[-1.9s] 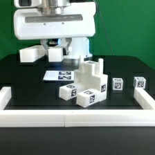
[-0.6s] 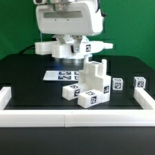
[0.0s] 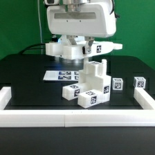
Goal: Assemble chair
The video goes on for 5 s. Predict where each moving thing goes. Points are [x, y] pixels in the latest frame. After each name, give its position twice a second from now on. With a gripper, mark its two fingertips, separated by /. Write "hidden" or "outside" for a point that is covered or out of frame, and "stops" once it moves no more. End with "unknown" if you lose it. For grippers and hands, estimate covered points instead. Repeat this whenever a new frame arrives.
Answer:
white chair back: [84, 49] [87, 49] [94, 48] [97, 51] [99, 52] [100, 52] [101, 52] [101, 52] [102, 52] [102, 53] [101, 53]
gripper: [77, 52]/[85, 53] [80, 51]/[89, 52] [84, 51]/[91, 53] [88, 54]/[96, 55] [90, 56]/[98, 57] [91, 56]/[99, 57] [92, 56]/[100, 57] [92, 56]/[101, 57] [95, 56]/[103, 57] [95, 56]/[103, 58] [93, 56]/[102, 58]

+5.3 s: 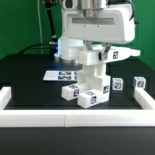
white chair back: [101, 54] [99, 60] [97, 66] [96, 68] [96, 68] [96, 68] [100, 68] [106, 68] [106, 68] [106, 68] [101, 66]
white chair seat with legs: [89, 84] [87, 84] [86, 84] [85, 85] [85, 85] [85, 85] [88, 82] [93, 78] [93, 78] [93, 78] [90, 81]
gripper: [93, 58]/[101, 59] [91, 64]/[100, 66] [90, 72]/[98, 74] [89, 73]/[98, 75] [87, 72]/[101, 76] [84, 67]/[103, 72] [94, 50]/[113, 52] [114, 47]/[134, 49] [101, 50]/[120, 52] [88, 52]/[107, 55] [81, 57]/[100, 60]

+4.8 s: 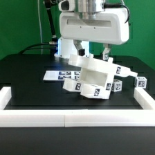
white chair back: [102, 66] [100, 67] [98, 68] [98, 68] [98, 68] stops
white chair seat with legs: [91, 80] [89, 82] [88, 84] stops
gripper: [83, 56]/[102, 59] [75, 61]/[95, 65] [72, 65]/[93, 69] [76, 59]/[97, 62] [97, 46]/[118, 47] [114, 47]/[135, 49] [125, 50]/[144, 53] [133, 57]/[152, 60] [134, 58]/[153, 63] [136, 63]/[154, 67] [129, 66]/[148, 71]

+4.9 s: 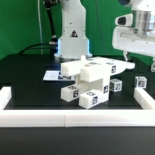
white chair back: [98, 68] [92, 69] [82, 70] [77, 71] stops
white chair seat with legs: [88, 84] [82, 86] [71, 88] [65, 90] stops
gripper: [131, 66]/[149, 71] [124, 67]/[143, 72] [117, 69]/[137, 74] [113, 69]/[133, 74] [127, 69]/[146, 73] [132, 69]/[151, 74] [134, 69]/[154, 74] [135, 70]/outside [135, 72]/outside [135, 72]/outside [135, 74]/[154, 75]

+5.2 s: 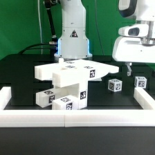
white cube nut with tags: [141, 82] [141, 82] [141, 82] [141, 82] [140, 76] [136, 61] [129, 54] [110, 51] [100, 50] [91, 52] [83, 55]
gripper: [133, 76]/[153, 77] [130, 80]/[149, 81] [135, 81]/[148, 82] [138, 81]/[146, 82] [137, 75]/[146, 75] [133, 58]/[143, 58] [124, 52]/[135, 52] [105, 49]/[115, 49] [97, 48]/[107, 48] [84, 51]/[94, 51] [78, 53]/[89, 53]

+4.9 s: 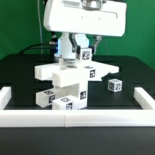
white chair back: [77, 71] [77, 71] [77, 71] [77, 71] [76, 71] [76, 71] [75, 71] [75, 71] [74, 71] stops
white chair seat with legs: [65, 90] [65, 90] [65, 90] [64, 89] [63, 89] [62, 89] [61, 89] [61, 89] [61, 90] [62, 90] [62, 91]
white cube nut with tags: [84, 55] [81, 57] [81, 58] [80, 58] [78, 61] [77, 61] [77, 61] [77, 61] [76, 61] [78, 61] [78, 61]
gripper: [78, 52]/[89, 53] [75, 54]/[86, 55] [75, 55]/[86, 56] [74, 56]/[84, 57] [72, 58]/[83, 59] [71, 58]/[81, 59] [71, 58]/[81, 59] [70, 58]/[82, 59] [70, 58]/[82, 60] [72, 58]/[82, 60] [68, 58]/[90, 62]

